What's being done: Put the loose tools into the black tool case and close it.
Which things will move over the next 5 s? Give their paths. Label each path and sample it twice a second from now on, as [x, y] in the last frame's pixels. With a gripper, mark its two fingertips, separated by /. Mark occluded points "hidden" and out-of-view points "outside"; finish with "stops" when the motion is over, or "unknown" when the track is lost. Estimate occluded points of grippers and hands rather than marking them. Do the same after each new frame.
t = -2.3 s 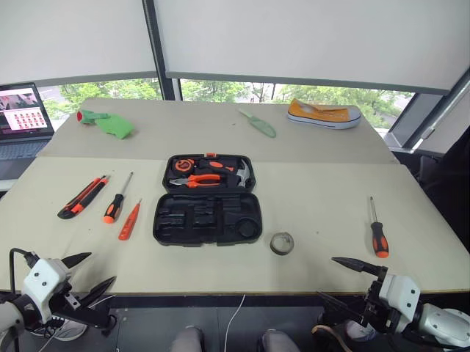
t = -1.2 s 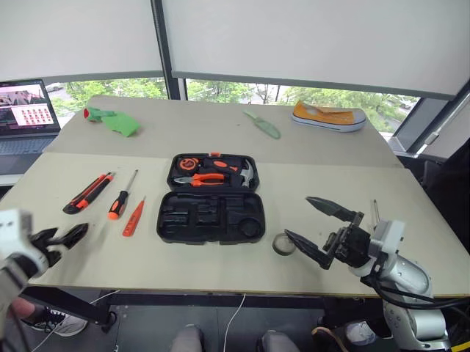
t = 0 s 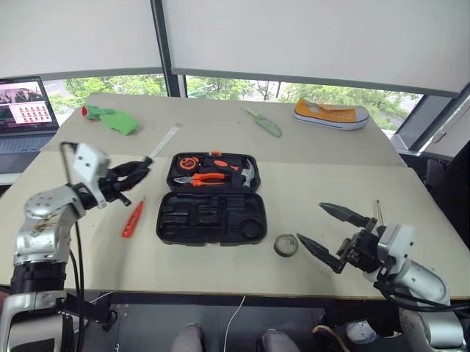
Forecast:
black tool case: [212, 199] [212, 199] [212, 199] [214, 197] [211, 198] [211, 198] [212, 199] [212, 199] [213, 200] [214, 200] [202, 200]
black and orange screwdriver: [146, 161] [188, 188] [199, 198] [201, 197] [198, 198] [198, 199] [198, 199] [199, 200] [199, 200] [200, 200] [187, 201]
black and orange screwdriver: [383, 235] [382, 235] [382, 234] [383, 235] [380, 232] [381, 233] [382, 234] [383, 234] [386, 233] [382, 232] [280, 199]
orange voltage tester pen: [133, 219] [134, 218] [135, 218] [137, 216] [134, 218] [135, 218] [136, 218] [136, 219] [136, 220] [137, 220] [125, 225]
orange and black utility knife: [87, 194] [88, 193] [88, 193] [91, 191] [87, 194] [88, 194] [89, 194] [91, 195] [91, 196] [91, 196] [75, 202]
left gripper: [147, 161]/[150, 169] [184, 185]/[184, 192] [192, 195]/[192, 201] [195, 194]/[195, 199] [203, 186]/[201, 199] [193, 200]/[193, 220] [183, 215]/[185, 242] [169, 235]/[178, 268] [182, 231]/[191, 266] [189, 228]/[200, 264] [152, 220]/[173, 244]
right gripper: [319, 204]/[297, 233] [321, 206]/[298, 235] [321, 211]/[298, 239] [319, 213]/[295, 241] [317, 218]/[295, 246] [347, 232]/[320, 254] [377, 246]/[344, 263] [410, 272]/[374, 280] [399, 252]/[369, 257] [388, 241]/[371, 242] [292, 199]/[287, 210]

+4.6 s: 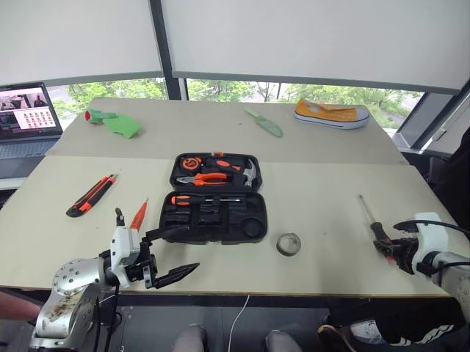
black tool case: [214, 199] [199, 200] [207, 197] [206, 198] [205, 198] [202, 198] [199, 198] [196, 199] [199, 198] [201, 197] [203, 197]
black and orange screwdriver: [200, 200] [184, 202] [192, 199] [191, 199] [190, 199] [187, 200] [184, 200] [181, 201] [184, 200] [186, 199] [188, 199]
black and orange screwdriver: [379, 232] [256, 191] [222, 202] [221, 204] [220, 205] [218, 205] [215, 206] [212, 206] [217, 206] stops
orange voltage tester pen: [137, 220] [122, 226] [130, 220] [129, 220] [128, 220] [125, 221] [122, 223] [118, 224] [120, 224] [122, 222] [125, 221]
orange and black utility knife: [92, 196] [71, 204] [81, 195] [79, 196] [78, 197] [75, 198] [71, 200] [68, 202] [70, 201] [74, 199] [77, 198]
roll of tape: [289, 244] [275, 240] [283, 242] [282, 241] [280, 241] [278, 240] [275, 240] [272, 239] [275, 240] stops
left gripper: [189, 227]/[200, 263] [143, 218]/[167, 239] [136, 222]/[161, 241] [138, 222]/[163, 242] [139, 222]/[164, 242] [140, 222]/[165, 242] [139, 220]/[165, 239] [139, 219]/[164, 237] [108, 225]/[137, 239] [35, 257]/[69, 254] [64, 244]/[88, 241]
right gripper: [386, 241]/[374, 242] [269, 188]/[266, 202] [231, 199]/[230, 207] [226, 200]/[225, 207] [221, 201]/[220, 208] [215, 203]/[213, 209] [212, 202]/[211, 208] [209, 202]/[208, 206] [221, 183]/[219, 197] [277, 191]/[268, 220] [282, 185]/[272, 220]

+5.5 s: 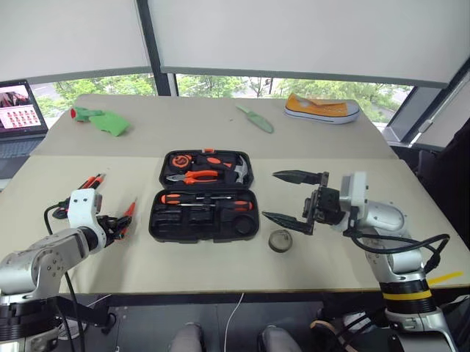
orange voltage tester pen: [127, 220] [162, 195] [184, 204] [185, 208] stops
left gripper: [121, 219]/[131, 220] [159, 193]/[161, 200] [181, 201]/[181, 209] [182, 205]/[182, 213] [186, 181]/[187, 200] [190, 197]/[190, 204] [189, 205]/[188, 210] [112, 207]/[134, 218] [55, 222]/[85, 224] [70, 205]/[93, 208] [81, 191]/[94, 194]
right gripper: [272, 174]/[261, 213] [284, 178]/[273, 214] [285, 186]/[274, 221] [285, 188]/[273, 223] [284, 190]/[273, 224] [285, 193]/[273, 227] [286, 196]/[273, 229] [288, 199]/[274, 231] [285, 197]/[270, 229] [283, 195]/[267, 226] [284, 194]/[267, 224]

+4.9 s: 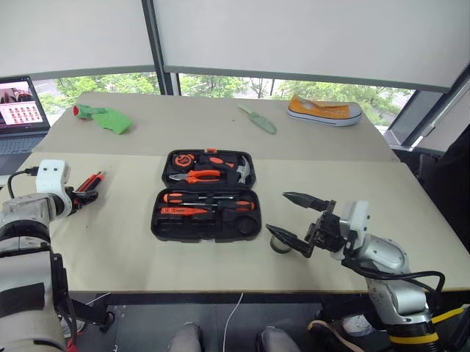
orange and black utility knife: [81, 194] [124, 203] [177, 215] [199, 220] [199, 224] [200, 227] [202, 227] [199, 228] stops
left gripper: [82, 191]/[98, 194] [122, 200]/[130, 206] [173, 211]/[176, 220] [197, 216]/[197, 226] [202, 218]/[202, 225] [207, 219]/[207, 225] [209, 223]/[208, 227] [187, 219]/[192, 239] [163, 222]/[171, 254] [171, 226]/[177, 261] [173, 229]/[181, 264]
right gripper: [282, 194]/[265, 224] [289, 197]/[271, 227] [294, 201]/[277, 231] [295, 203]/[278, 234] [290, 200]/[277, 234] [286, 196]/[275, 235] [288, 202]/[277, 238] [320, 225]/[303, 255] [334, 235]/[315, 264] [296, 238]/[286, 268] [275, 233]/[268, 259]

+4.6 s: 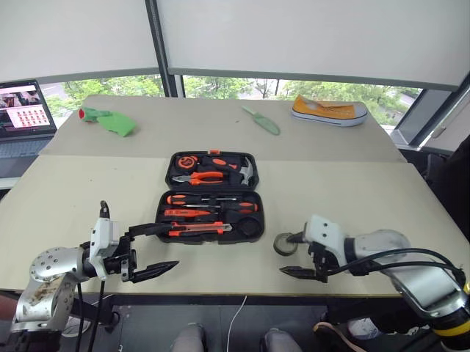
black tool case: [211, 199] [209, 198] [207, 198] [206, 198] [206, 198] [206, 198] [203, 198] [203, 202] [205, 222] stops
black and orange screwdriver: [196, 199] [195, 199] [193, 199] [192, 199] [191, 199] [191, 199] [189, 199] [189, 204] [191, 221] [192, 224] [192, 225]
black and orange screwdriver: [227, 207] [225, 207] [224, 206] [222, 206] [222, 206] [222, 206] [220, 206] [221, 211] [225, 230] [226, 234] [226, 234]
orange voltage tester pen: [189, 213] [187, 213] [186, 213] [184, 213] [184, 213] [184, 213] [181, 213] [181, 217] [182, 237] stops
orange and black utility knife: [198, 230] [196, 229] [195, 229] [194, 229] [194, 229] [193, 229] [191, 229] [190, 234] [191, 257] [191, 260] [192, 261]
roll of tape: [286, 244] [272, 237] [259, 230] [247, 224] [246, 224] [245, 225] [243, 225] [244, 231] [249, 254] [250, 258] [250, 259]
left gripper: [173, 227]/[180, 262] [173, 230]/[181, 264] [172, 233]/[181, 267] [171, 235]/[182, 269] [151, 226]/[164, 250] [131, 216]/[145, 232] [139, 190]/[145, 196] [157, 191]/[158, 194] [161, 210]/[162, 213] [149, 205]/[151, 208] [162, 191]/[163, 195]
right gripper: [286, 239]/[279, 269] [273, 231]/[266, 256] [259, 224]/[252, 243] [246, 218]/[240, 232] [253, 214]/[249, 229] [260, 210]/[258, 226] [260, 189]/[261, 195] [253, 193]/[254, 196] [260, 216]/[261, 220] [284, 211]/[273, 221] [264, 197]/[260, 204]

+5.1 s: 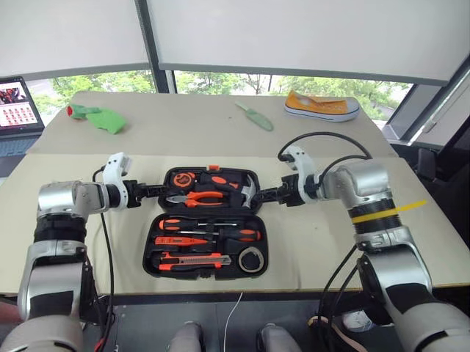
black tool case: [206, 225] [207, 224] [214, 202] [213, 225] [219, 238] [217, 230] [214, 217] [220, 210] [215, 213] stops
black and orange screwdriver: [192, 225] [193, 224] [199, 213] [202, 217] hidden hidden hidden hidden hidden hidden hidden
black and orange screwdriver: [226, 235] [227, 233] [233, 219] [234, 227] hidden hidden hidden hidden hidden hidden hidden
orange voltage tester pen: [182, 241] [184, 239] [190, 227] [191, 229] hidden hidden hidden hidden hidden hidden hidden
orange and black utility knife: [192, 262] [192, 260] [200, 244] [197, 247] hidden hidden hidden hidden hidden hidden hidden
roll of tape: [250, 260] [251, 257] [258, 240] [256, 249] hidden hidden hidden hidden hidden hidden hidden
left gripper: [169, 188]/[169, 192] [169, 186]/[169, 191] [165, 171]/[167, 176] [156, 198]/[160, 203] [121, 196]/[140, 209] [149, 199]/[156, 207] [162, 204]/[163, 208] [167, 193]/[170, 196] [222, 203]/[222, 205] stops
right gripper: [254, 194]/[254, 199] [253, 196]/[253, 201] [262, 177]/[261, 183] [275, 208]/[272, 213] [313, 222]/[306, 239] [277, 238]/[273, 246] [259, 231]/[257, 234] [267, 226]/[267, 228] [247, 230]/[246, 233] [239, 234]/[239, 237] [236, 235]/[236, 238]

